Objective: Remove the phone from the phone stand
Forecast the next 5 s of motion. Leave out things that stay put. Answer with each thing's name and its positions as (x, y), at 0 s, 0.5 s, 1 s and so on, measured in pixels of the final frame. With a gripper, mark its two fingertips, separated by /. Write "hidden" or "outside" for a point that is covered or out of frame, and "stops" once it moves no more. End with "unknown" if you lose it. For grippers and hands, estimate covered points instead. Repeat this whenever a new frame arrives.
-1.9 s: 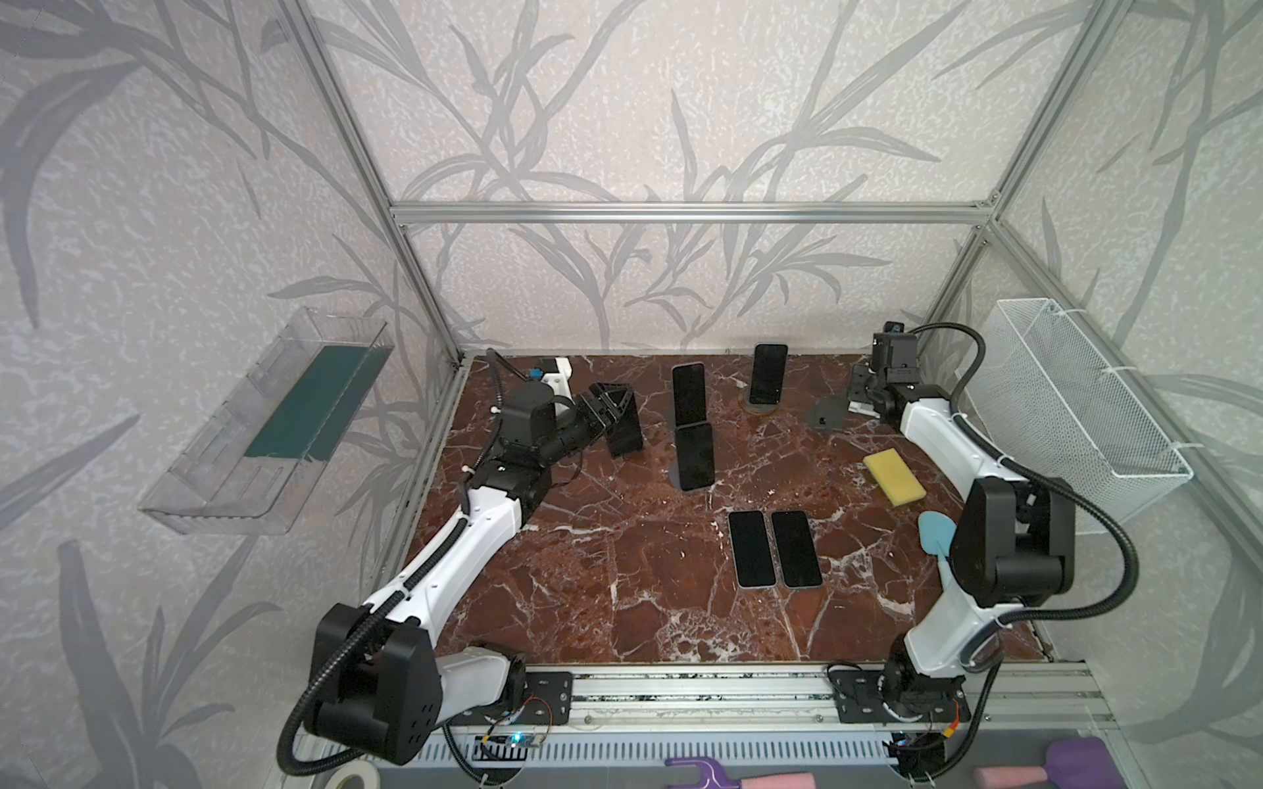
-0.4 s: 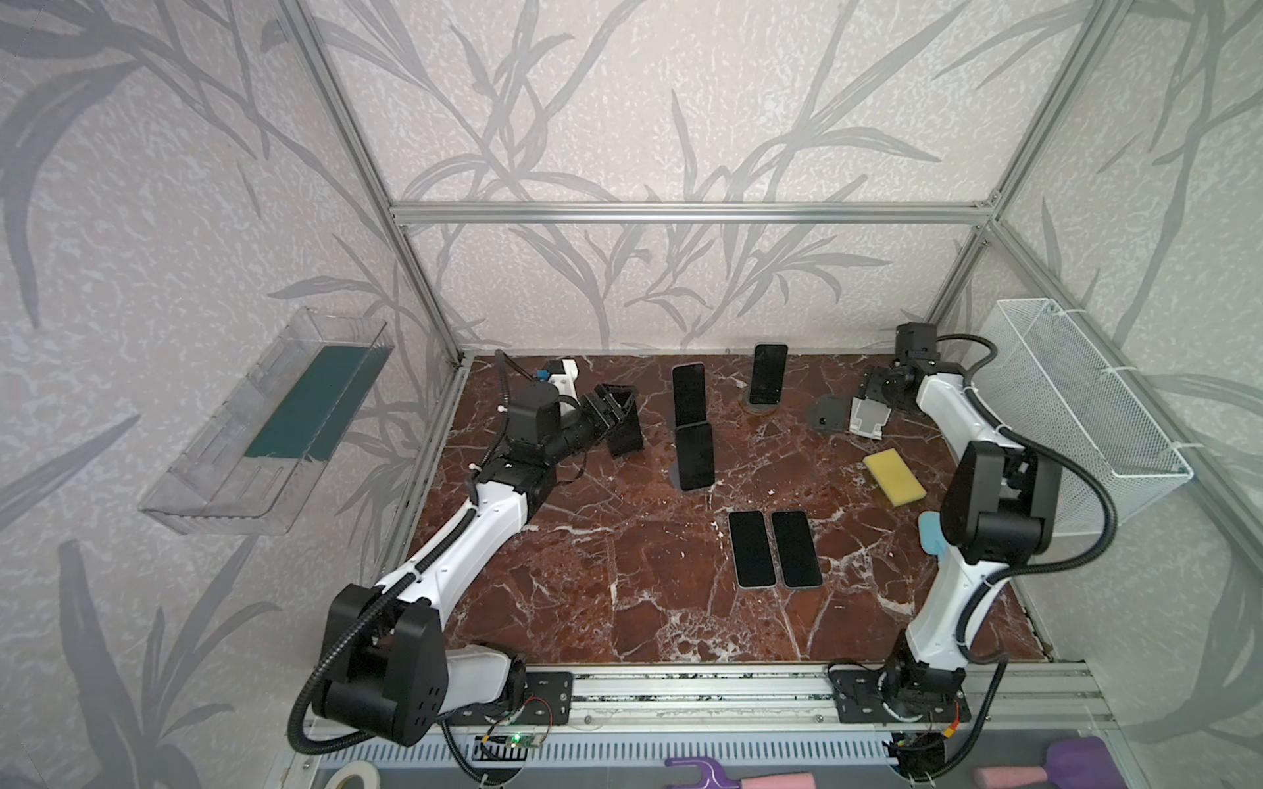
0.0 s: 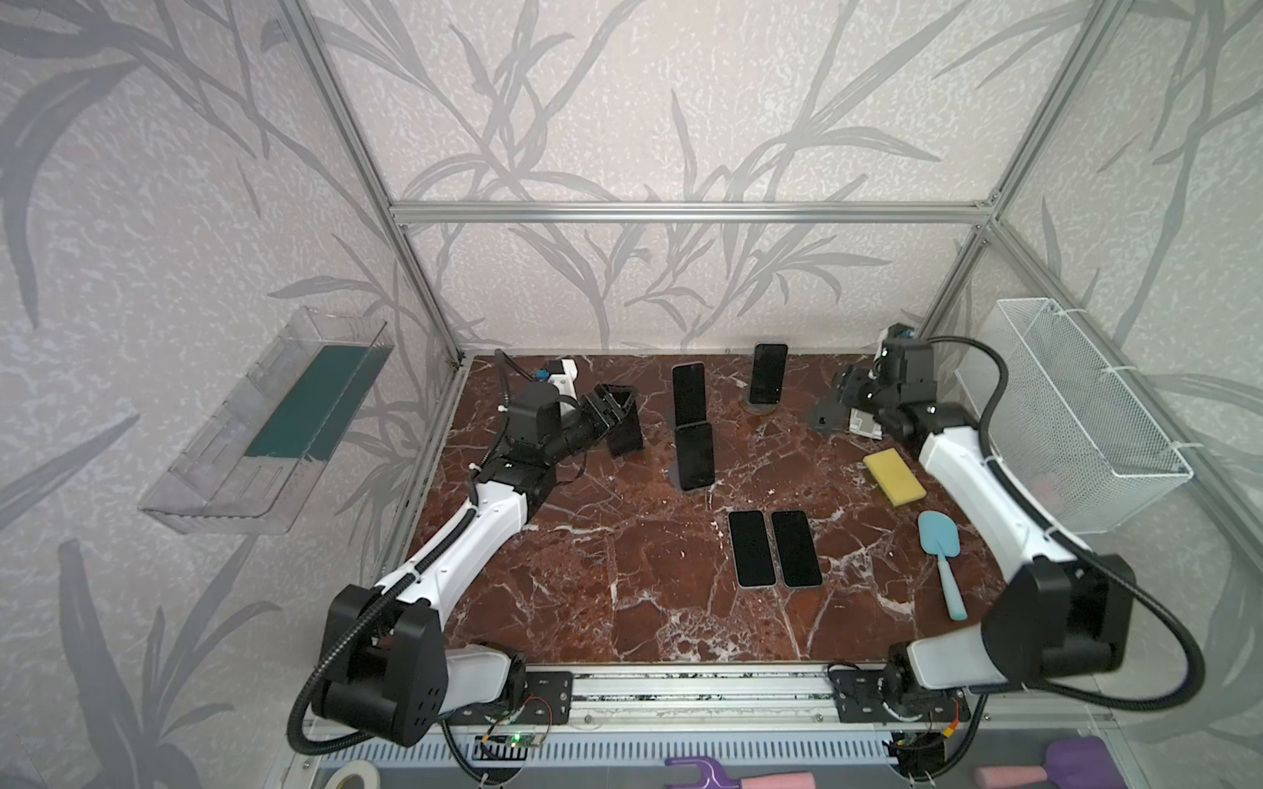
black phone: (695, 456) (695, 456) (695, 456) (695, 456) (695, 456) (695, 456) (695, 456) (695, 456) (697, 456) (707, 450) (718, 475)
left gripper: (622, 418)/(631, 396) (612, 416)/(618, 393) (598, 410)/(604, 387) (604, 410)/(610, 387) (609, 410)/(615, 387) stops
right gripper: (837, 394)/(847, 371) (712, 489)/(708, 454) (681, 487)/(675, 450) (677, 472)/(688, 448) (673, 458)/(701, 446) (671, 452)/(710, 447) (672, 453)/(712, 449) (675, 456)/(712, 452) (679, 456)/(714, 452) (689, 450)/(724, 446) (701, 475)/(736, 471)

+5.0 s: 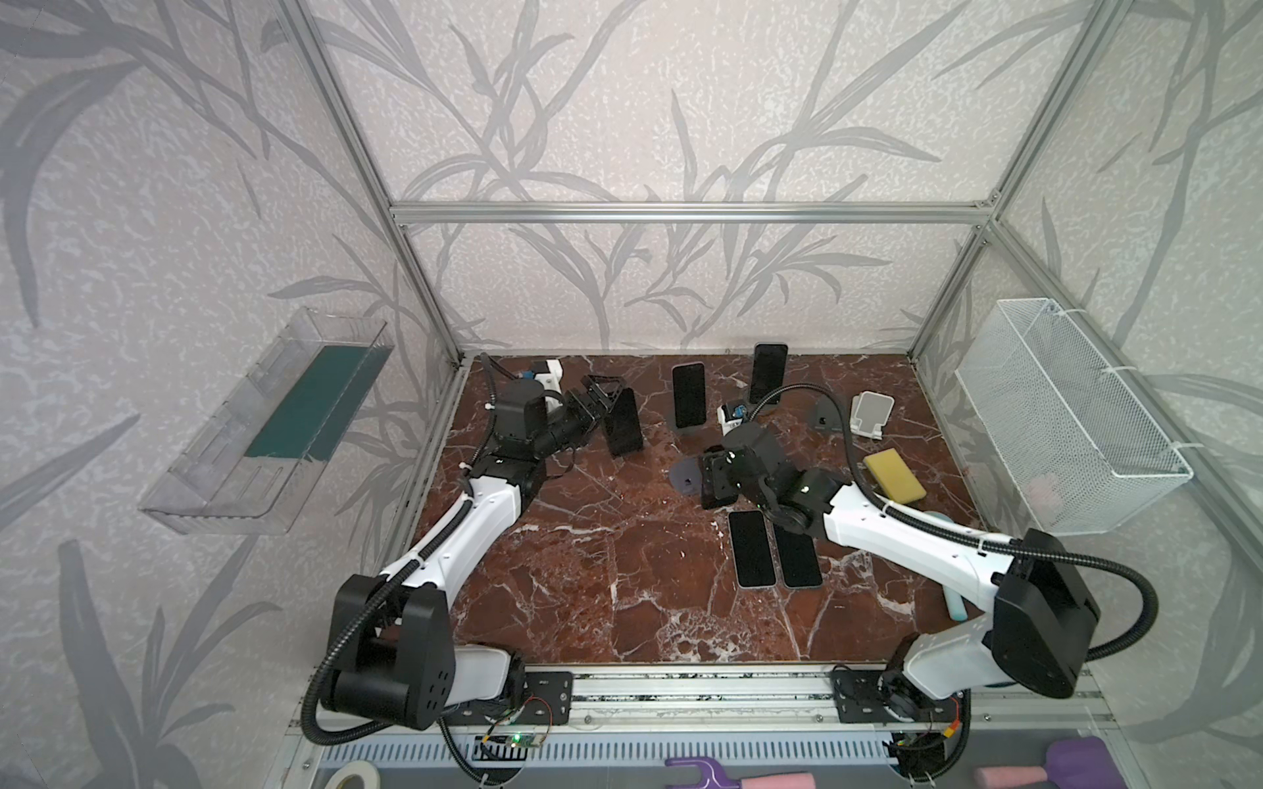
black phone: (718, 475) (708, 538) (708, 558) stops
left gripper: (614, 404)/(620, 381) (614, 402)/(620, 379) (614, 402)/(622, 379) (617, 405)/(624, 381) (619, 407)/(627, 383) (622, 408)/(629, 385) (622, 409)/(630, 385) (625, 410)/(633, 386) (637, 419)/(645, 397) (686, 465)/(676, 428) (732, 485)/(723, 458)
right gripper: (701, 475)/(736, 471) (689, 535)/(728, 531) (689, 554)/(728, 550) (687, 556)/(727, 552) (684, 559)/(725, 555) (682, 560)/(724, 556) (681, 560)/(725, 556) (681, 558)/(726, 555) (695, 540)/(723, 520) (786, 481)/(792, 449) (799, 507)/(803, 473)

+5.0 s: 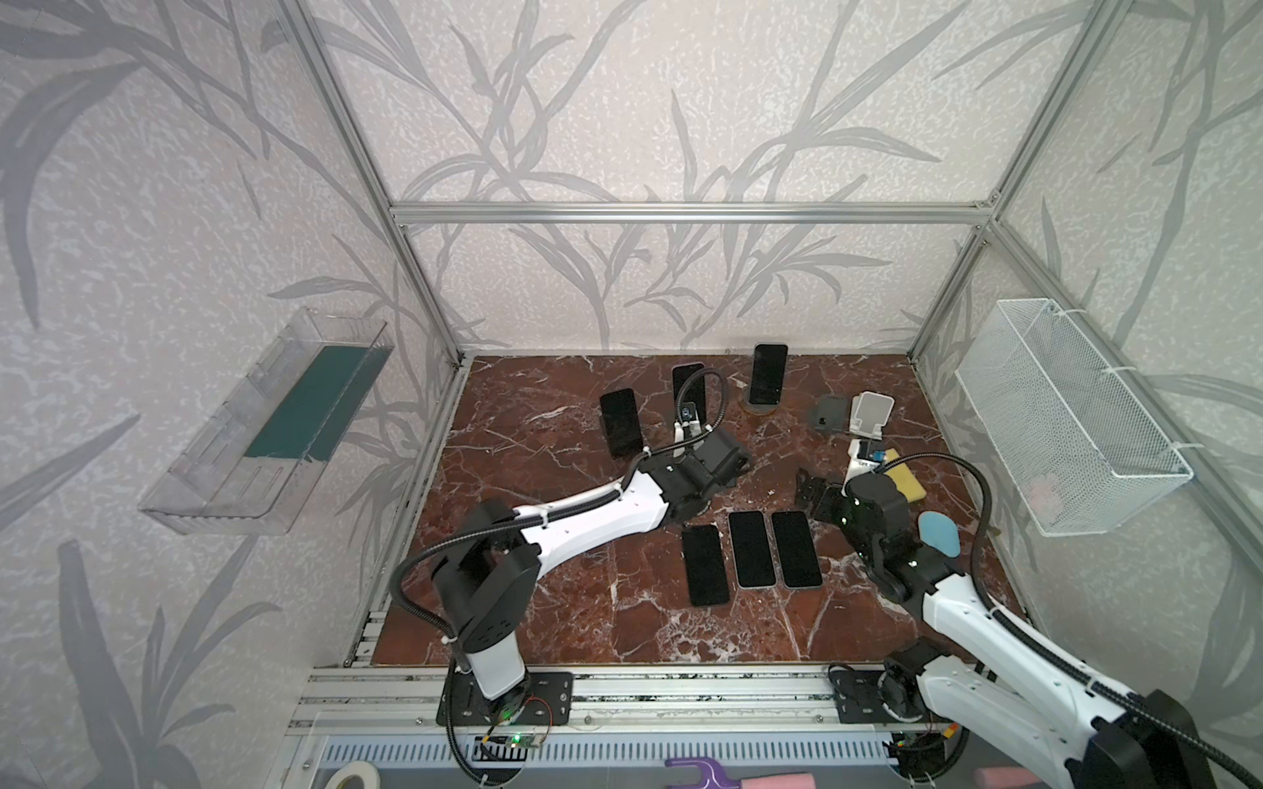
left gripper: (732, 485)/(722, 458) (736, 483)/(730, 460) (723, 494)/(718, 469) (712, 502)/(708, 477) (706, 496)/(702, 473) (705, 487)/(701, 471) (707, 484)/(703, 471) (711, 479)/(707, 465) (711, 479)/(707, 465) (698, 478)/(694, 464) (579, 435)/(575, 421)

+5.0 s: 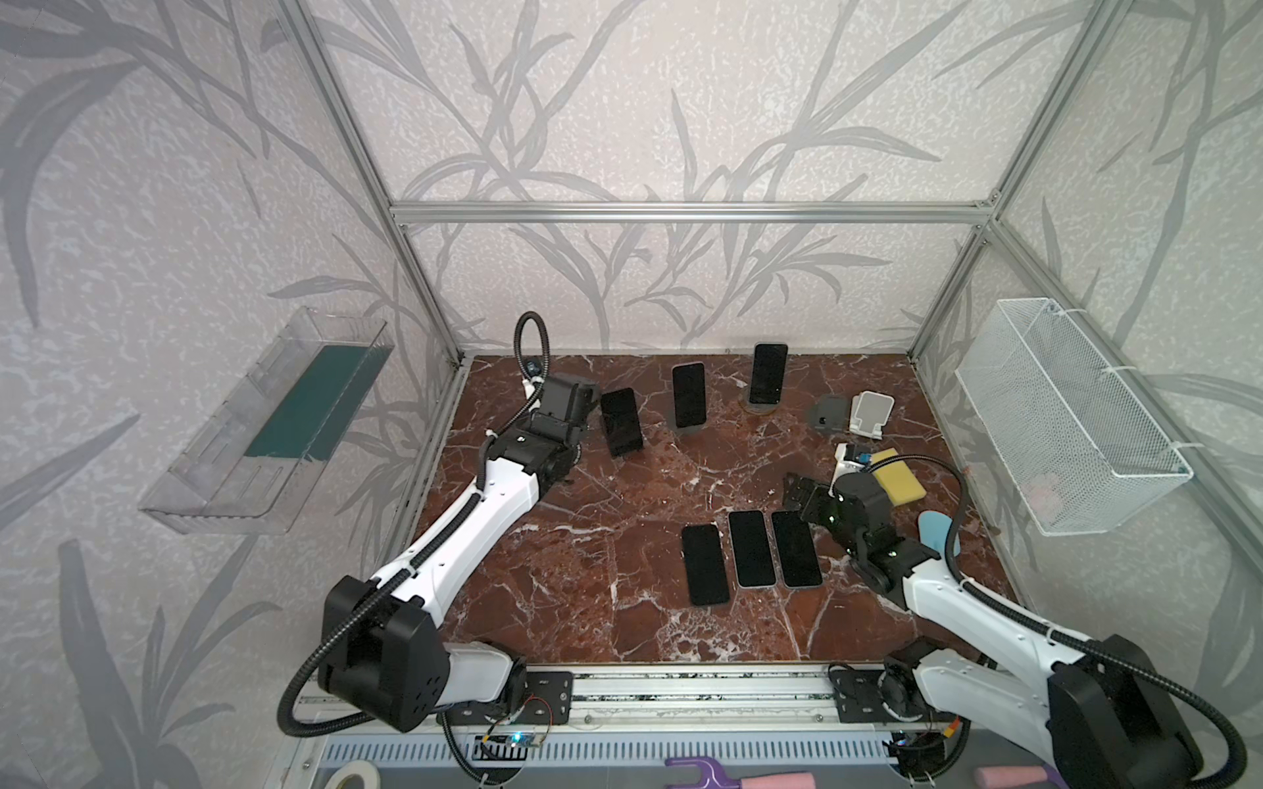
left gripper: (570, 432)/(566, 418) (553, 434)/(545, 424) (556, 432)/(549, 422) (570, 428)/(551, 410) (560, 408)/(547, 377) (557, 410)/(541, 378) (555, 412)/(535, 379) (618, 414)/(598, 383) (657, 426)/(631, 410) (653, 419)/(621, 408) (649, 416)/(612, 408)

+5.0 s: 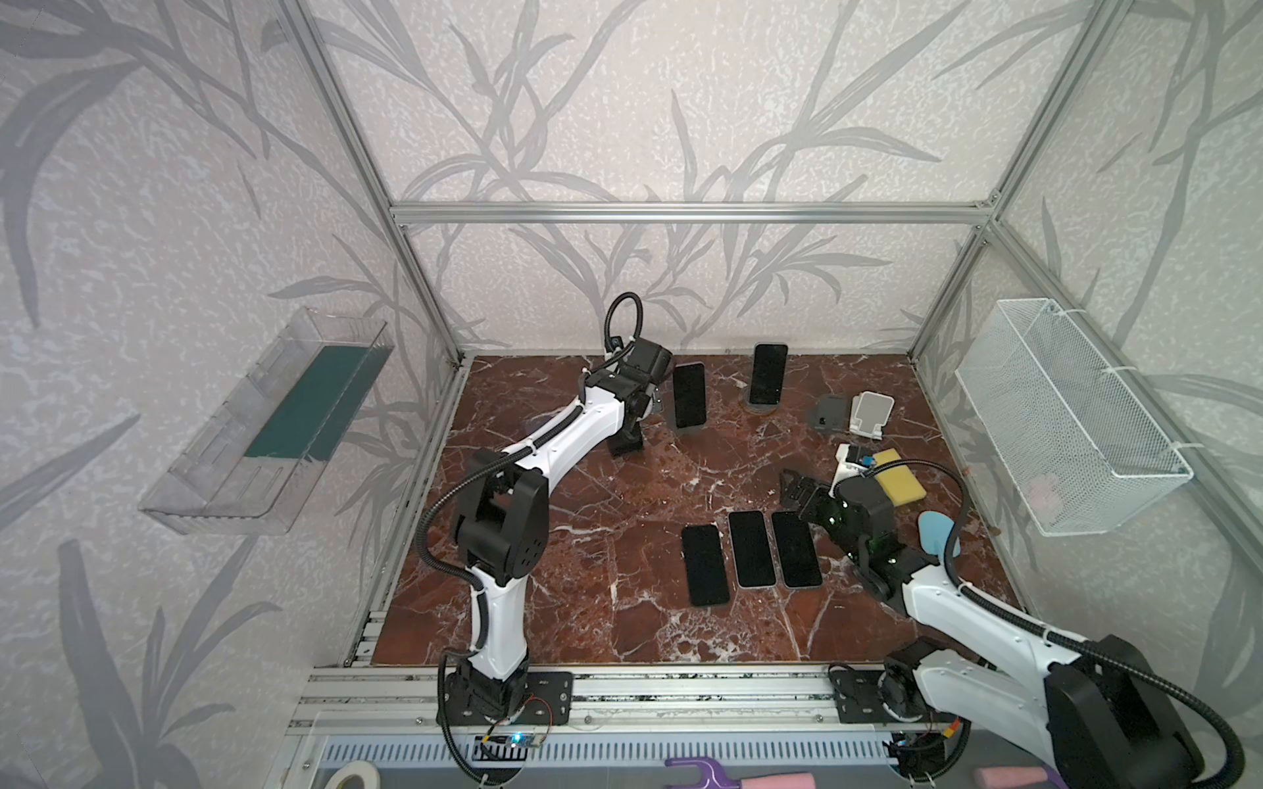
black phone: (622, 420) (622, 420) (622, 420) (622, 420) (622, 420) (622, 420) (624, 422) (625, 433) (624, 469) (635, 533) (655, 554)
left gripper: (649, 416)/(612, 408) (649, 421)/(607, 415) (647, 424)/(604, 421) (645, 424)/(604, 422) (643, 424)/(604, 422) (643, 424)/(604, 424) (645, 424)/(606, 424) (648, 434)/(607, 434) (647, 469)/(606, 469) (659, 527)/(614, 527) (677, 546)/(634, 546)

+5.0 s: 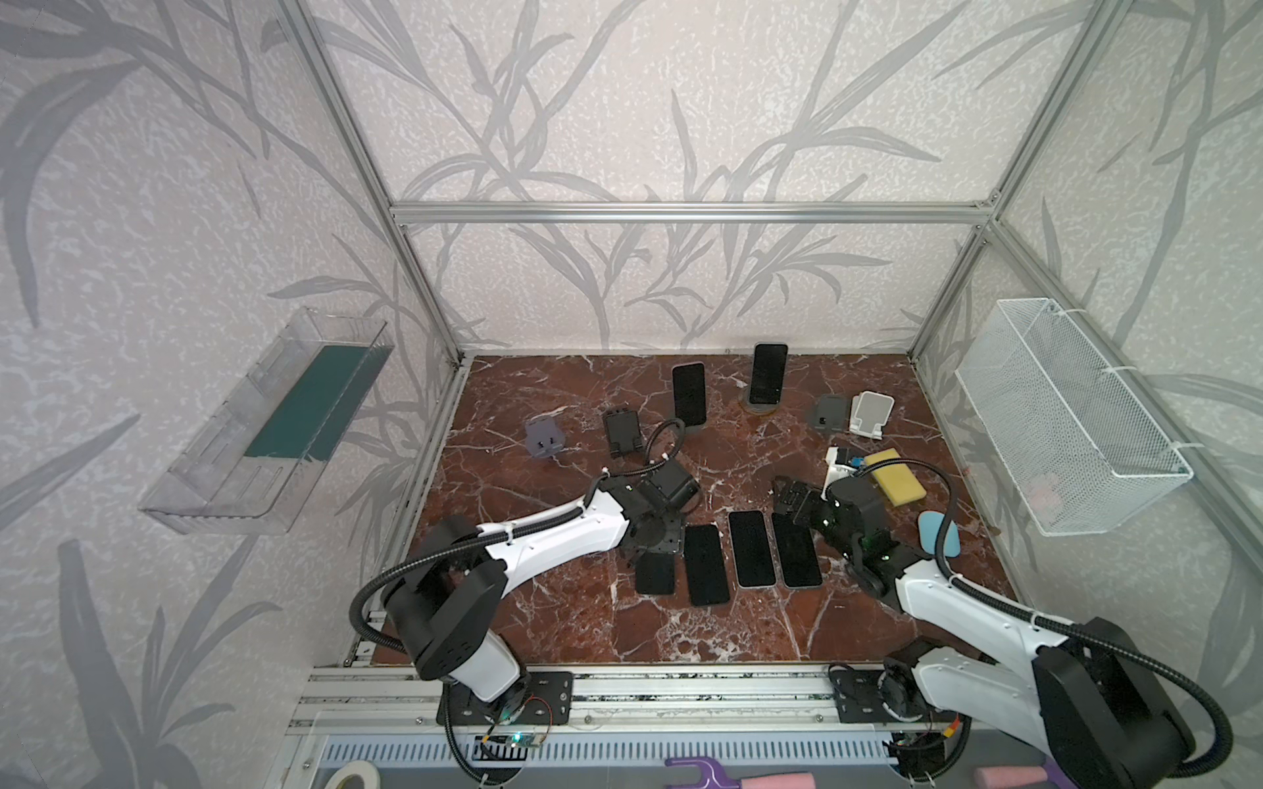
left gripper: (677, 546)/(634, 546) (679, 550)/(635, 550) (680, 553)/(637, 553) (682, 554)/(637, 554) (684, 553)/(636, 553) (687, 546)/(634, 546) (687, 515)/(639, 519) (667, 438)/(629, 442) (654, 430)/(617, 432) (640, 425)/(605, 429) (629, 422)/(596, 426)
right gripper: (776, 509)/(780, 477) (776, 509)/(780, 477) (776, 509)/(780, 477) (776, 509)/(780, 477) (776, 509)/(780, 477) (776, 509)/(780, 477) (752, 517)/(748, 485) (746, 517)/(742, 485) stops

